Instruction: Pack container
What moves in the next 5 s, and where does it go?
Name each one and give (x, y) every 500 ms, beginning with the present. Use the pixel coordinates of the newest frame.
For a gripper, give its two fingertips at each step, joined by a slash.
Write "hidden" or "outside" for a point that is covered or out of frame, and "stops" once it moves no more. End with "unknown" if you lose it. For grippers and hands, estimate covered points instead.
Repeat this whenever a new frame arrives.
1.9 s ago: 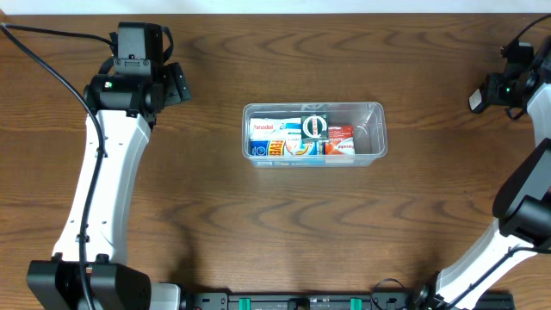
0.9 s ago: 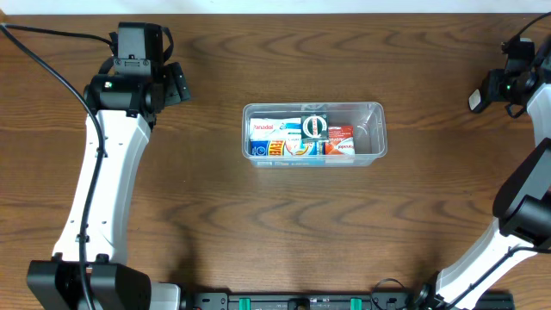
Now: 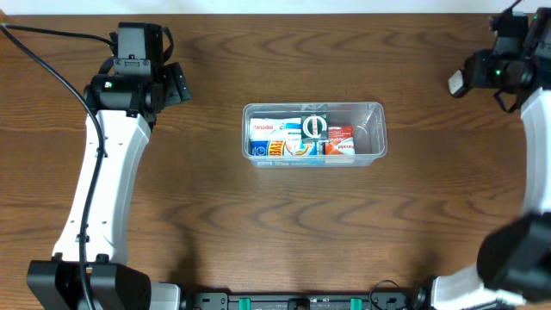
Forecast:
small dark bottle with white cap: (467, 77) (410, 90) (362, 111) (361, 127) (363, 133) stops
robot's right gripper: (469, 63)/(480, 63) (410, 73)/(421, 73) (359, 89)/(370, 88) (361, 107)/(372, 107) (361, 111)/(372, 111) (358, 122)/(371, 123) (354, 122)/(377, 122) (366, 88)/(403, 86) (433, 149)/(493, 142) (474, 221)/(544, 210) (462, 242)/(528, 232)

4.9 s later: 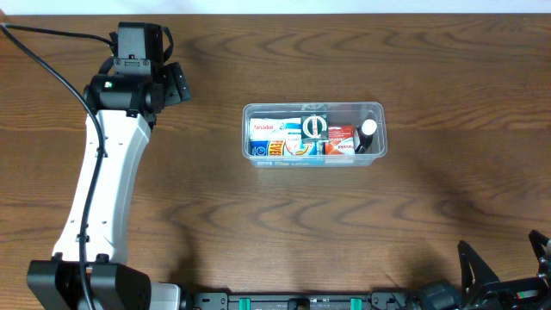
robot's left gripper: (123, 94)/(170, 82) (123, 94)/(170, 82) (123, 94)/(170, 82) (123, 94)/(170, 82) (123, 94)/(170, 82) (123, 94)/(170, 82) (123, 94)/(170, 82) (123, 94)/(170, 82) (123, 95)/(170, 83) (121, 146)/(168, 134) (135, 196)/(174, 176)
robot's right gripper: (462, 242)/(528, 232) (471, 224)/(540, 214) (476, 196)/(543, 188) (441, 168)/(497, 166) (422, 161)/(472, 161) (411, 168)/(457, 172) stops

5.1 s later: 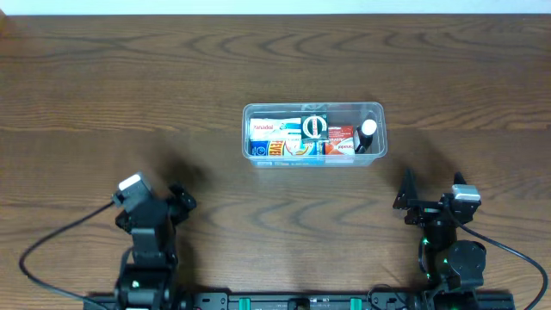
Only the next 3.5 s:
robot's left gripper: (137, 199)/(174, 178) (138, 201)/(175, 181) (135, 196)/(174, 178) (136, 183)/(181, 175) stops

